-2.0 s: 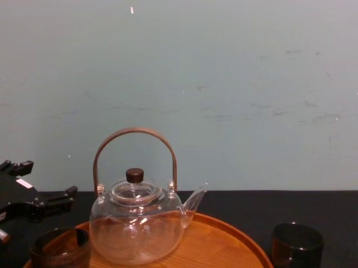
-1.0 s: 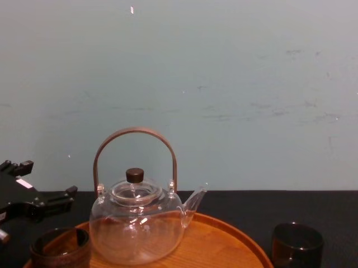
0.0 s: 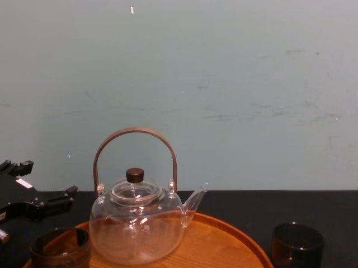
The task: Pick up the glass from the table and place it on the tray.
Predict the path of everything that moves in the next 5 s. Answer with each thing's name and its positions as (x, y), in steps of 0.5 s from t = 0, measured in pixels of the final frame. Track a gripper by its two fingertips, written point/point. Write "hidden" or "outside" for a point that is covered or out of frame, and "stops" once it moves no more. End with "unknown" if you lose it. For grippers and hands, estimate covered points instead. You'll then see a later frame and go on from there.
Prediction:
smoky glass cup: hidden hidden hidden hidden hidden hidden (250, 240) (232, 249) (217, 258) (216, 262) (215, 264)
right gripper: outside outside outside outside outside outside (239, 246)/(261, 213) (220, 258)/(240, 227) (206, 267)/(223, 240) (204, 267)/(221, 252) (204, 267)/(220, 259)

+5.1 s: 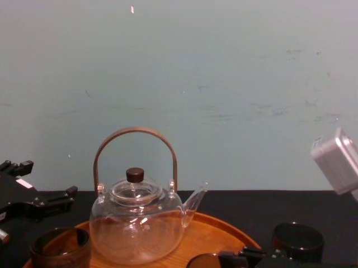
right gripper: (204, 267)/(220, 260) (205, 267)/(223, 262) (208, 267)/(225, 259) (220, 267)/(238, 253) (263, 267)/(281, 244) (310, 267)/(327, 245) outside (341, 264)/(357, 238) (326, 262)/(354, 238) (309, 260)/(337, 236) (293, 258)/(321, 234)

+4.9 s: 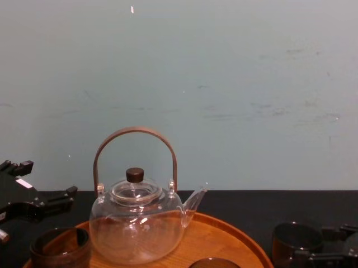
smoky glass cup: (298, 249) (298, 249) (298, 249) (298, 249) (298, 249) (302, 237) (297, 209) (271, 200) (242, 207) (229, 219) (221, 227)
right gripper: (295, 258)/(323, 234) (285, 257)/(312, 233) (277, 257)/(304, 233) (277, 257)/(303, 234) (277, 257)/(303, 234) (283, 241)/(308, 222) (279, 210)/(305, 191) (252, 202)/(278, 181) (223, 210)/(249, 188) (211, 222)/(236, 198) (204, 231)/(227, 207)

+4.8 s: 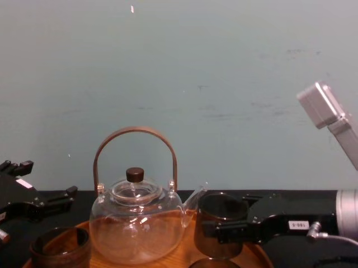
smoky glass cup: (221, 226) (220, 230) (219, 234) (218, 238) (218, 242) (217, 246) stops
right gripper: (204, 229)/(228, 205) (203, 234)/(227, 209) (201, 238)/(226, 214) (200, 243)/(225, 217) (201, 244)/(226, 217) (201, 245)/(227, 216) (205, 242)/(230, 214) (235, 210)/(260, 185) (287, 184)/(316, 162) (322, 185)/(351, 164) (331, 195)/(357, 174)

